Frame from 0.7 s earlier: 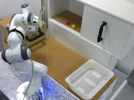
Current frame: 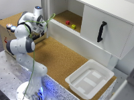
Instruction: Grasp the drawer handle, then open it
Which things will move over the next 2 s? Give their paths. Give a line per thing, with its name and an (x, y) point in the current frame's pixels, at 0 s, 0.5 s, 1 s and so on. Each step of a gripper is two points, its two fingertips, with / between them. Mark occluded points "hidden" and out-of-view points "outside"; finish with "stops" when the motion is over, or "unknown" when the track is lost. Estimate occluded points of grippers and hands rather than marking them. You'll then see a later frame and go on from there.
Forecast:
gripper: (41, 33)/(35, 30) (42, 35)/(36, 32) (41, 37)/(36, 33) (42, 39)/(37, 34) (42, 39)/(37, 34)

